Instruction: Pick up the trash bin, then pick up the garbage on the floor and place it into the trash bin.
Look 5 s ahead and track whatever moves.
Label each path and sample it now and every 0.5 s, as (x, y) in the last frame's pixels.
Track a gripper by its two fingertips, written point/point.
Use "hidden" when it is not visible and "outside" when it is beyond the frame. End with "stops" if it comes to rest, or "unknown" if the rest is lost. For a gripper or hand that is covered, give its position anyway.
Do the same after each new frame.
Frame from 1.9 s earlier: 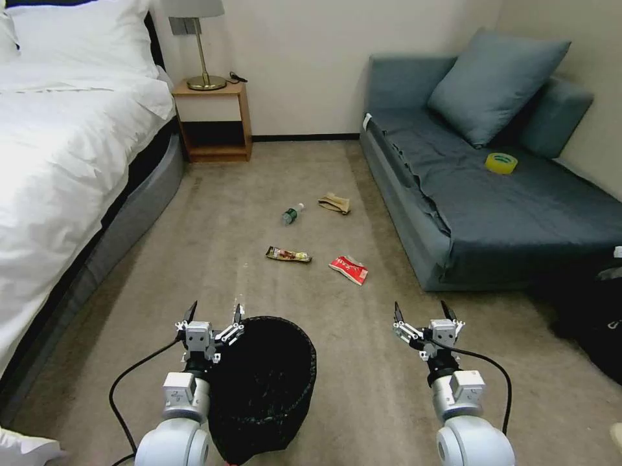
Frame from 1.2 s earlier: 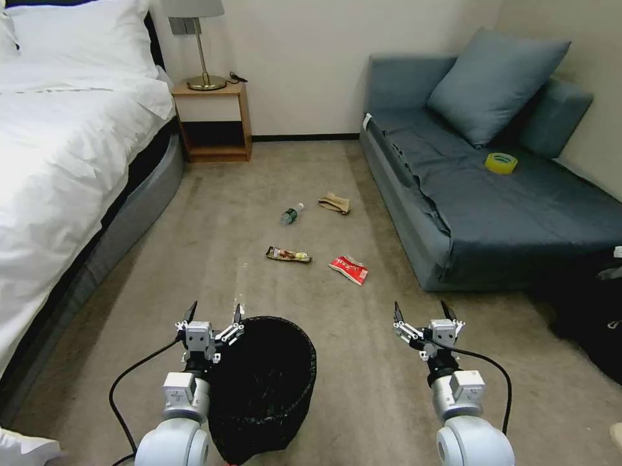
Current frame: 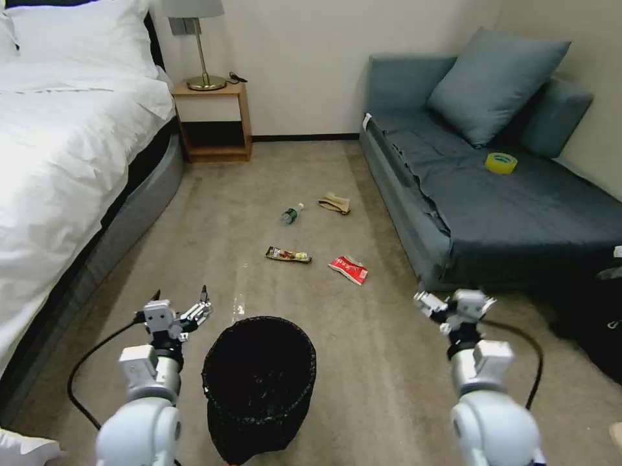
black lined trash bin: (259, 387) (259, 387) (259, 387) (259, 387) (259, 387) (263, 386) (264, 376) (221, 362) (199, 359) (192, 356) (182, 348)
red snack wrapper: (349, 270) (349, 270) (349, 270) (349, 270) (349, 270) (351, 270) (349, 270) (349, 270) (349, 270) (351, 283) (355, 310)
gold and brown snack wrapper: (289, 255) (289, 255) (289, 255) (289, 255) (289, 255) (291, 255) (289, 255) (289, 255) (289, 255) (288, 267) (287, 290)
crumpled brown paper bag: (334, 204) (334, 204) (334, 204) (334, 204) (334, 204) (336, 204) (334, 204) (334, 204) (334, 204) (335, 212) (337, 227)
plastic bottle with green label: (292, 215) (292, 215) (292, 215) (292, 215) (292, 215) (294, 215) (292, 215) (292, 215) (292, 215) (291, 223) (290, 240)
robot's left gripper: (159, 297)/(206, 290) (152, 303)/(202, 297) (169, 350)/(217, 337) (188, 371)/(230, 355) (199, 384)/(237, 367) (216, 380)/(234, 371) (221, 371)/(222, 371) (162, 343)/(163, 343) (145, 357)/(146, 357) (136, 351)/(137, 351) (126, 344)/(127, 344)
robot's right gripper: (473, 281)/(422, 278) (504, 274)/(448, 268) (507, 276)/(451, 269) (505, 276)/(450, 270) (504, 276)/(449, 269) (504, 275)/(450, 268) (509, 269)/(455, 260) (506, 257)/(452, 247) (482, 261)/(431, 255) (475, 261)/(424, 257) (474, 262)/(423, 259)

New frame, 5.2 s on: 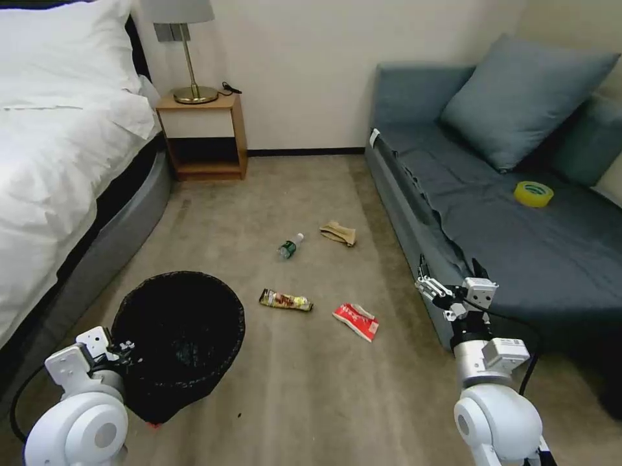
black lined trash bin: (178, 345) (176, 342) (170, 340) (162, 341) (157, 346) (154, 348) (152, 349) (148, 349) (150, 349) (154, 350) (165, 352)
red snack wrapper: (357, 321) (361, 355) (364, 375) (364, 378) (364, 378) (364, 378) (364, 378) (365, 377) (365, 376) (353, 356) (292, 301)
gold and brown snack wrapper: (286, 300) (283, 330) (282, 348) stops
crumpled brown paper bag: (338, 234) (340, 253) (342, 264) stops
plastic bottle with green label: (290, 248) (287, 268) (286, 281) stops
robot's left gripper: (125, 343)/(126, 343) (125, 341)/(126, 340) (120, 339)/(121, 339) (110, 340)/(111, 340) (107, 347)/(108, 347) (101, 347)/(102, 347) (100, 352)/(101, 352) (95, 351)/(96, 350) (98, 351)/(99, 351) (101, 351)/(102, 350) (115, 352)/(116, 352)
robot's right gripper: (473, 262)/(423, 259) (469, 263)/(420, 260) (453, 261)/(405, 260) (397, 288)/(359, 295) (384, 332)/(357, 352) (375, 346)/(354, 371) (380, 346)/(362, 371) (383, 353)/(367, 376) (379, 364)/(373, 373) (370, 359)/(369, 360) (299, 289)/(298, 289)

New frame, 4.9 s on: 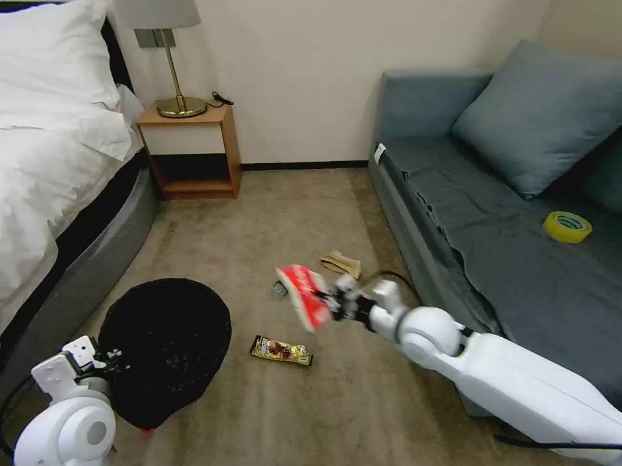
black lined trash bin: (163, 351) (170, 353) (175, 354) (173, 353) (166, 350) (159, 348) (154, 349) (149, 350) (144, 352) (138, 356) (137, 356)
red snack wrapper: (306, 296) (235, 321) (194, 356) (190, 358) (184, 355) (178, 353) (174, 354) (170, 355) (167, 356) (163, 359) (162, 359)
gold and brown snack wrapper: (282, 350) hidden hidden (282, 350) (282, 350) (282, 352) (281, 358) (280, 363) stops
robot's left gripper: (111, 352)/(112, 351) (124, 353)/(125, 352) (126, 353)/(127, 353) (123, 351)/(123, 351) (114, 350)/(114, 349) (108, 347)/(109, 347) (107, 348)/(108, 348) (99, 351)/(100, 351) (90, 354)/(91, 354) (82, 361)/(83, 360) (80, 361)/(80, 361)
robot's right gripper: (325, 297)/(325, 297) (199, 316)/(198, 316) (197, 321)/(188, 331) (289, 230)/(259, 248) (440, 229)/(388, 237) (428, 257)/(377, 265) (418, 255)/(368, 265) (393, 255)/(347, 267) (337, 259)/(302, 281) (300, 319)/(286, 354) (293, 348)/(288, 385)

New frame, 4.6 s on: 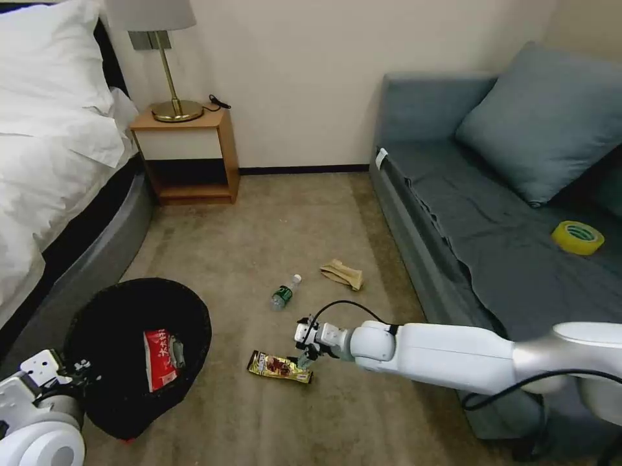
black lined trash bin: (137, 356) (137, 356) (137, 356) (139, 356) (142, 355) (144, 354) (145, 352) (147, 349) (159, 351) stops
red snack wrapper: (162, 359) (162, 359) (163, 359) (165, 358) (167, 358) (168, 357) (170, 355) (171, 353) (181, 355) stops
gold and brown snack wrapper: (280, 367) (280, 367) (280, 367) (280, 367) (279, 366) (280, 362) (287, 343) (294, 323) (243, 269) (147, 310) (161, 325)
robot's left gripper: (82, 361)/(83, 361) (79, 361)/(79, 361) (81, 361)/(82, 360) (84, 359)/(84, 359) (88, 359)/(88, 358) (90, 359)/(91, 358) (90, 360)/(91, 359) (95, 355)/(95, 355) (107, 355)/(108, 355) (113, 356)/(114, 355) (116, 355)/(116, 354)
robot's right gripper: (301, 322)/(290, 357) (289, 354)/(285, 391) (289, 350)/(286, 385) (291, 350)/(288, 384) (289, 359)/(288, 377) (290, 370)/(290, 373) (287, 365)/(287, 366) (310, 328)/(310, 329) (266, 285)/(266, 285) (173, 328)/(173, 329) (184, 324)/(175, 336)

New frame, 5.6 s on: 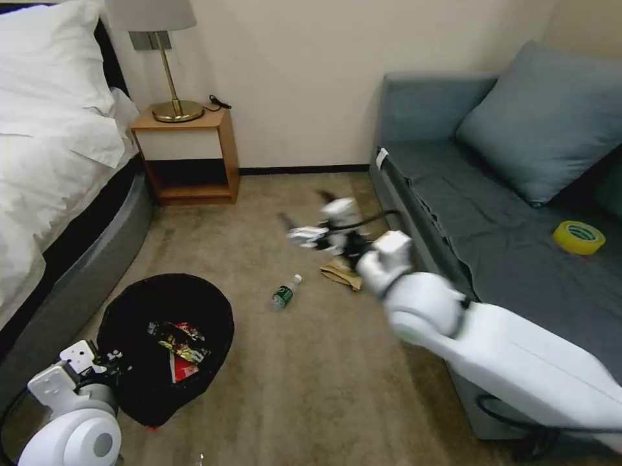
crumpled brown paper bag: (342, 275) (342, 275) (342, 277) (343, 287) (346, 305) (348, 322) (349, 331) (351, 340) (352, 347) stops
plastic bottle with green label: (284, 293) (284, 293) (284, 296) (283, 307) (282, 327) (281, 347) (280, 356) (280, 365) (280, 373) stops
robot's right gripper: (323, 192)/(284, 215) (452, 223)/(397, 230) (433, 272)/(380, 272) (428, 270)/(376, 271) (423, 270)/(372, 272) (416, 272)/(366, 275) (404, 270)/(355, 276) (360, 263)/(324, 278) (348, 300)/(326, 320) (364, 311)/(350, 335) (358, 325)/(345, 349)

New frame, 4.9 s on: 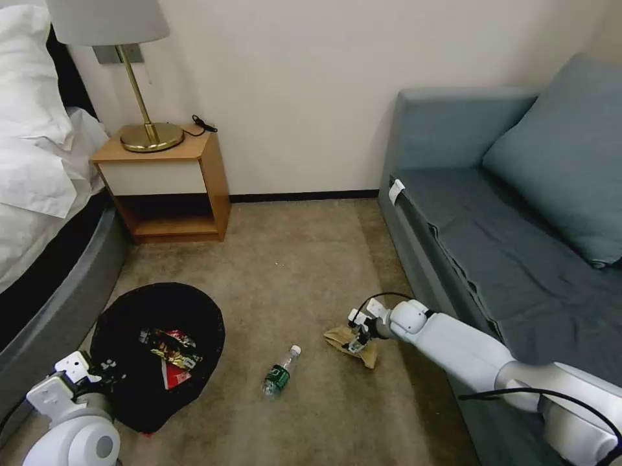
black lined trash bin: (156, 356) (156, 355) (157, 354) (159, 353) (163, 352) (167, 351) (170, 350) (167, 350) (164, 351) stops
red snack wrapper: (177, 359) (176, 358) (176, 358) (178, 357) (182, 355) (187, 354) (189, 353) (187, 352) (184, 353) stops
gold and brown snack wrapper: (170, 349) (169, 348) (170, 347) (171, 346) (175, 345) (179, 343) (182, 343) (180, 344) (177, 345) stops
crumpled brown paper bag: (352, 347) (352, 347) (341, 327) (318, 310) (257, 318) (196, 326) (176, 345) (175, 356) stops
robot's left gripper: (106, 361)/(107, 360) (105, 360)/(106, 360) (106, 360)/(107, 359) (107, 358)/(108, 357) (117, 355)/(117, 355) (119, 353)/(120, 353) (120, 352)/(120, 352) (117, 353)/(117, 352) (113, 354)/(114, 354) stops
robot's right gripper: (359, 322)/(345, 347) (357, 334)/(348, 351) (352, 339)/(350, 341) (329, 300)/(328, 300) (201, 281)/(200, 281) (179, 322)/(174, 327) (187, 313)/(167, 336) (231, 239)/(211, 278) (254, 319)/(266, 358) (277, 351)/(294, 383) (275, 354)/(293, 385)

